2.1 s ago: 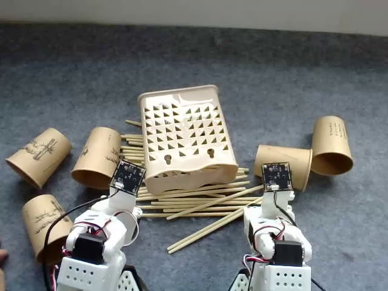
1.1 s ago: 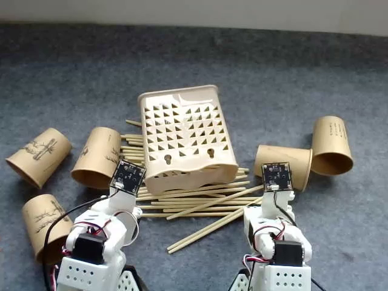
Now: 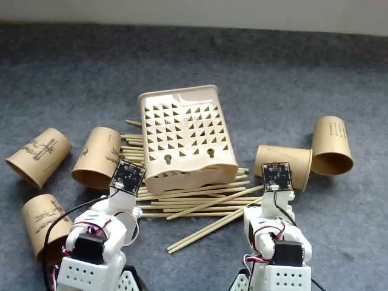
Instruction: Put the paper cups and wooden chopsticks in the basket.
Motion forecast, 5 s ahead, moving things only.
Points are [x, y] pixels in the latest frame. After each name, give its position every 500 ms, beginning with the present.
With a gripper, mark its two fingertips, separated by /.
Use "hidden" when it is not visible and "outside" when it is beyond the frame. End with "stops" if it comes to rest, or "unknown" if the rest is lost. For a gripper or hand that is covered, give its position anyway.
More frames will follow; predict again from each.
beige plastic basket: [187, 139] [187, 139] [187, 139] [187, 139] [187, 137] [187, 133] [187, 132] [189, 132] [189, 121] [190, 110] [193, 100]
left gripper: [119, 203]/[125, 205] [116, 202]/[122, 204] [105, 198]/[111, 199] [97, 196]/[103, 197] stops
right gripper: [266, 204]/[272, 204] [264, 201]/[270, 201] [255, 186]/[262, 185] [236, 177]/[246, 174] [227, 168]/[245, 162] [226, 158]/[240, 154] [233, 151]/[240, 149] [236, 137]/[242, 136] [237, 117]/[243, 117] [239, 100]/[245, 99] [240, 91]/[249, 90]

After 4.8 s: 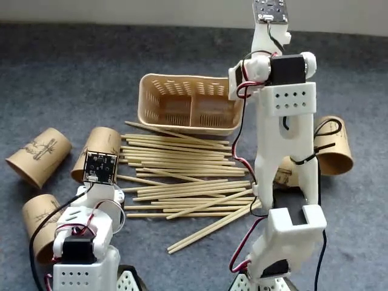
beige plastic basket: [191, 105] [196, 93] [200, 87] stops
brown paper cup: [332, 146] [332, 146] [332, 146] [332, 146] [332, 146] [332, 146] [332, 146] [331, 145] [336, 146] [326, 129] [288, 82]
right gripper: [240, 92]/[246, 92] [239, 89]/[254, 88] [247, 87]/[271, 85] [267, 111]/[290, 112] [287, 136]/[309, 138] [307, 160]/[329, 165] [310, 159]/[329, 166] [313, 158]/[325, 164] [320, 158]/[326, 162] [314, 143]/[320, 145] [285, 105]/[289, 102]

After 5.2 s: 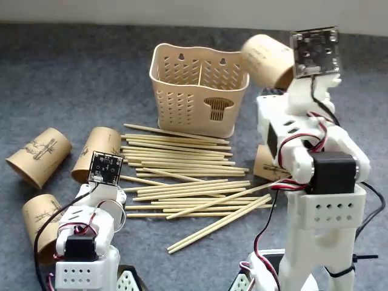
brown paper cup: [273, 64] [234, 66] [228, 65] [225, 60] [228, 60] [236, 59] [229, 71] [222, 79] stops
left gripper: [99, 195]/[105, 195] [99, 195]/[105, 195] [99, 195]/[105, 195] [99, 195]/[105, 195] [99, 195]/[105, 195] [99, 195]/[105, 195] [99, 195]/[105, 195] [99, 194]/[105, 195] [98, 194]/[104, 195] [97, 194]/[103, 195] [83, 185]/[90, 186]
right gripper: [273, 89]/[277, 84] [241, 88]/[245, 84] [232, 77]/[237, 73] [222, 61]/[229, 57] [220, 65]/[231, 59] [217, 69]/[236, 59] [210, 78]/[230, 66] [210, 99]/[229, 87] [215, 124]/[233, 115] [220, 150]/[236, 143] [228, 158]/[239, 155]

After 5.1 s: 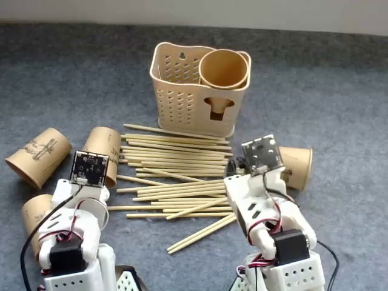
brown paper cup: [98, 158] [98, 158] [98, 158] [98, 158] [98, 158] [104, 152] [107, 157] [113, 152] [153, 123] [194, 95] [216, 77]
left gripper: [80, 183]/[87, 184] [70, 159]/[76, 161] [65, 162]/[86, 171] [69, 164]/[88, 174] [73, 165]/[90, 176] [89, 164]/[93, 167] [89, 159]/[93, 162] [92, 150]/[96, 152] [130, 120]/[135, 123] [169, 91]/[174, 94] [191, 72]/[196, 75]
right gripper: [230, 159]/[239, 157] [234, 160]/[241, 159] [234, 160]/[241, 159] [234, 160]/[241, 159] [234, 160]/[241, 159] [234, 159]/[241, 159] [234, 159]/[241, 159] [238, 161]/[245, 160] [241, 160]/[247, 159] [243, 159]/[248, 159] [244, 159]/[249, 158]

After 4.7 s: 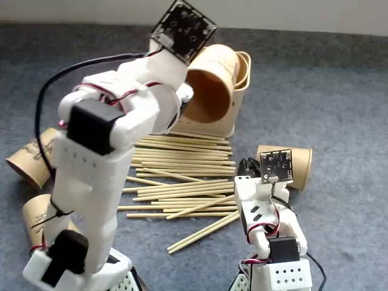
brown paper cup: [210, 84] [219, 73] [220, 81] [225, 72] [230, 65] [229, 62] [232, 65] [222, 73] stops
left gripper: [185, 79]/[190, 82] [195, 68]/[200, 71] [194, 68]/[209, 78] [197, 57]/[220, 65] [203, 57]/[221, 64] [202, 57]/[215, 65] [183, 64]/[203, 71] [143, 75]/[165, 79] [75, 110]/[102, 113] [21, 143]/[50, 144] [18, 169]/[43, 167]

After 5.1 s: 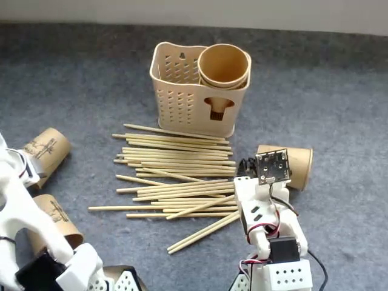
brown paper cup: [39, 158] [52, 151] [50, 140] [45, 122] [57, 90] [102, 61] [154, 50] [187, 56] [206, 55] [218, 64] [222, 69]
left gripper: [17, 175]/[41, 172] [45, 164]/[64, 161] [48, 152]/[69, 149] [44, 136]/[68, 130] [60, 106]/[83, 98] [104, 78]/[127, 71] [153, 67]/[176, 63] [184, 71]/[207, 67] [190, 69]/[225, 78] [202, 64]/[236, 77] [173, 70]/[208, 88]

